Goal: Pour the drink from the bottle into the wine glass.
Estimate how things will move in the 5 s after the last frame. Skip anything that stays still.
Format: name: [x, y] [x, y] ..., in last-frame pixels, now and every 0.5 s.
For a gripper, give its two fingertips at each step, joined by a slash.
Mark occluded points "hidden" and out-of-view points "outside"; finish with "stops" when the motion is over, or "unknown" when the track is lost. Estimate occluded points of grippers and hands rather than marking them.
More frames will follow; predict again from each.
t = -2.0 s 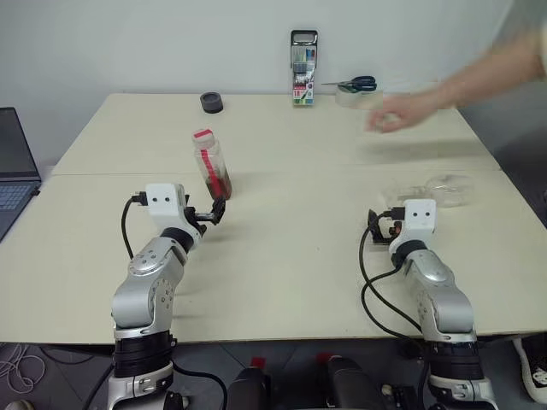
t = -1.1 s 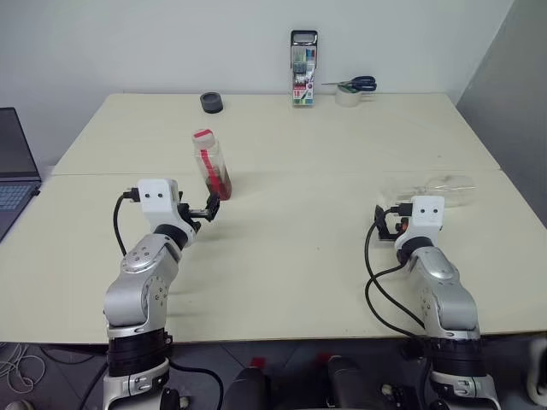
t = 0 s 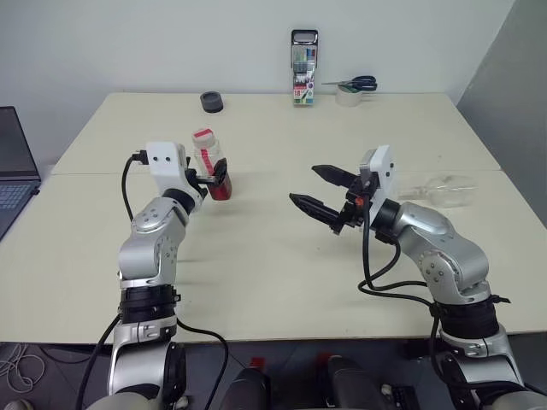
clear bottle with red tape: [213, 167] [213, 167] [214, 166] [231, 169] [274, 175] [313, 180] [310, 180] [296, 178] [301, 186] [305, 183] [302, 182]
white bottle cap with red tape: [203, 138] [203, 138] [204, 137] [223, 138] [274, 142] [319, 146] [316, 144] [296, 132] [302, 145] [308, 142] [305, 140]
left gripper: [186, 157]/[225, 159] [192, 153]/[230, 154] [196, 152]/[227, 151] [217, 153]/[241, 154] [274, 156]/[290, 166] [324, 160]/[333, 177] [322, 159]/[331, 178] [311, 156]/[318, 178] [316, 164]/[323, 183] stops
right gripper: [289, 195]/[311, 167] [292, 193]/[316, 167] [294, 191]/[319, 167] [295, 185]/[321, 161] [294, 167]/[320, 143] [293, 150]/[318, 129] [294, 144]/[309, 130] [279, 139]/[282, 118] [307, 171]/[321, 139] [286, 152]/[311, 124] [289, 149]/[308, 129]

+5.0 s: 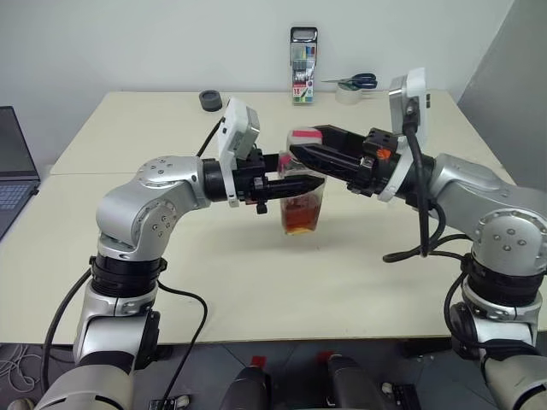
left gripper: [318, 160]/[325, 180] [317, 162]/[324, 184] [316, 165]/[324, 187] [316, 164]/[324, 186] [315, 163]/[323, 184] [320, 166]/[327, 190] [323, 168]/[330, 192] [324, 164]/[331, 186] [326, 162]/[333, 183] stops
right gripper: [289, 149]/[308, 129] [297, 152]/[316, 125] [305, 155]/[325, 122] [289, 159]/[313, 125] [287, 151]/[303, 128] [289, 170]/[289, 141] [300, 184]/[302, 144] [288, 154]/[309, 116] [292, 143]/[316, 107] [303, 148]/[324, 109] [298, 147]/[319, 109]

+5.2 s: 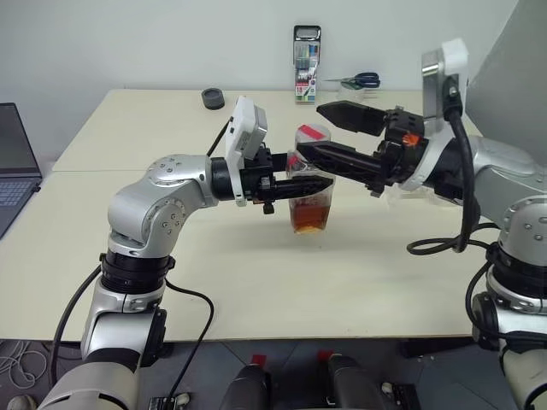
clear bottle with red tape: [311, 180] [310, 181] [310, 182] [310, 183] [310, 183] [311, 184] [309, 186] [308, 184] [310, 183] [255, 168] [181, 152]
white bottle cap with red tape: [313, 138] [312, 139] [311, 141] [312, 142] [314, 140] [327, 127] [377, 134] [404, 223] [404, 230] [408, 230] [413, 231]
left gripper: [327, 160]/[334, 181] [325, 160]/[332, 181] [325, 162]/[332, 182] [326, 163]/[332, 184] [326, 163]/[333, 184] [327, 164]/[333, 185] [325, 164]/[332, 185] [323, 162]/[330, 183] [325, 161]/[332, 182] [256, 149]/[272, 160] [161, 136]/[191, 134]
right gripper: [297, 146]/[316, 108] [292, 138]/[316, 104] [307, 141]/[331, 107] [305, 144]/[329, 110] [288, 152]/[308, 120] [301, 124]/[314, 106] [355, 128]/[373, 116] [383, 214]/[411, 212] [382, 216]/[418, 214] [343, 197]/[373, 181] [288, 178]/[307, 142]

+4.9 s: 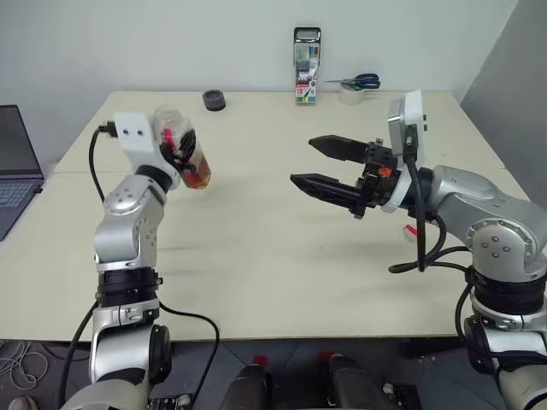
clear bottle with red tape: [182, 149] [177, 165] [181, 175] [181, 176] [179, 177] [178, 178] [173, 179] [172, 179] [172, 179] [174, 179] [178, 179]
clear wine glass: hidden hidden hidden [432, 190] [431, 189] [430, 188] [426, 187] [424, 177] [412, 163] [384, 168] [388, 187]
left gripper: [162, 132]/[192, 130] [158, 150]/[186, 148] [162, 163]/[192, 163] [163, 191]/[203, 194] [214, 195]/[243, 213] [265, 198]/[283, 231] [266, 197]/[283, 231] [267, 197]/[284, 231] [268, 197]/[285, 231] [262, 208]/[281, 240] [252, 212]/[274, 242]
right gripper: [290, 177]/[309, 141] [283, 180]/[301, 144] [283, 178]/[305, 146] [291, 187]/[314, 159] [341, 183]/[367, 176] [391, 179]/[420, 194] [405, 173]/[416, 195] [403, 169]/[411, 188] [391, 173]/[399, 179] [370, 183]/[379, 184] [369, 199]/[381, 200]

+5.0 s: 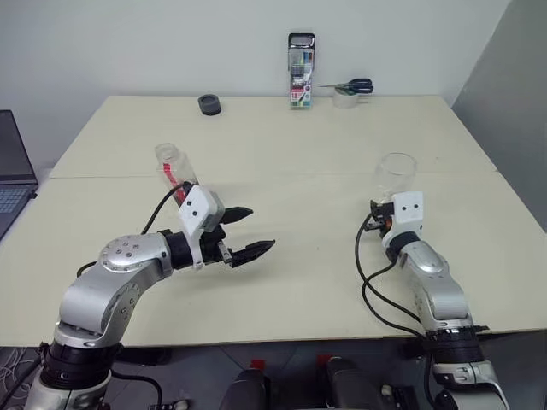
clear bottle with red tape: [180, 179] [160, 185] [163, 183] [161, 184] [161, 184] [161, 184] [161, 184] [165, 182] [170, 180] [174, 179] [174, 179]
clear wine glass: [392, 189] [326, 171] [279, 169] [272, 166] [268, 169] [271, 173] [273, 174] [277, 174] [281, 173] stops
left gripper: [254, 211]/[276, 241] [212, 226]/[242, 248] [172, 236]/[210, 250] [172, 235]/[210, 250] [179, 230]/[217, 246] [185, 230]/[221, 247] [188, 226]/[223, 243] [177, 216]/[214, 230] [162, 202]/[199, 214] [150, 188]/[187, 196] [154, 177]/[192, 183]
right gripper: [373, 201]/[385, 202] [314, 184]/[325, 184] [270, 182]/[281, 180] [263, 181]/[274, 178] [261, 183]/[271, 180] [263, 186]/[274, 183] [251, 194]/[278, 174] [265, 213]/[290, 188] [283, 223]/[303, 190] [299, 230]/[314, 192] [300, 223]/[317, 188]

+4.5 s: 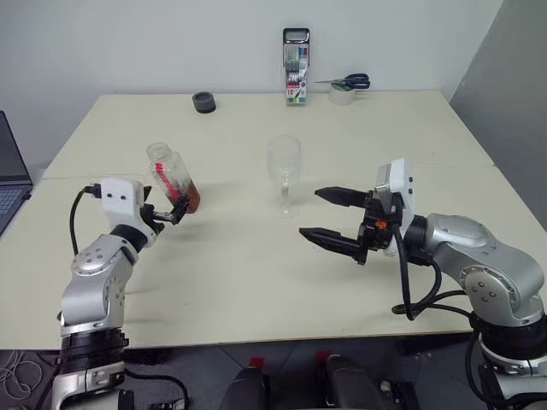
clear bottle with red tape: [174, 179] [174, 179] [175, 178] [179, 177] [210, 118] [225, 116] [231, 114] [232, 113] [233, 112] [235, 106] [235, 105]
left gripper: [150, 186]/[188, 195] [154, 177]/[192, 182] [159, 169]/[195, 173] [169, 171]/[194, 175] [212, 109]/[232, 122] [234, 103]/[248, 123] [234, 96]/[242, 124] [233, 92]/[236, 123] [234, 90]/[230, 123] [238, 85]/[228, 118] [238, 83]/[228, 117]
right gripper: [299, 230]/[315, 192] [300, 223]/[317, 187] [301, 216]/[321, 183] [303, 211]/[327, 180] [303, 171]/[333, 140] [298, 162]/[331, 133] [296, 163]/[327, 135] [296, 167]/[327, 139] stops

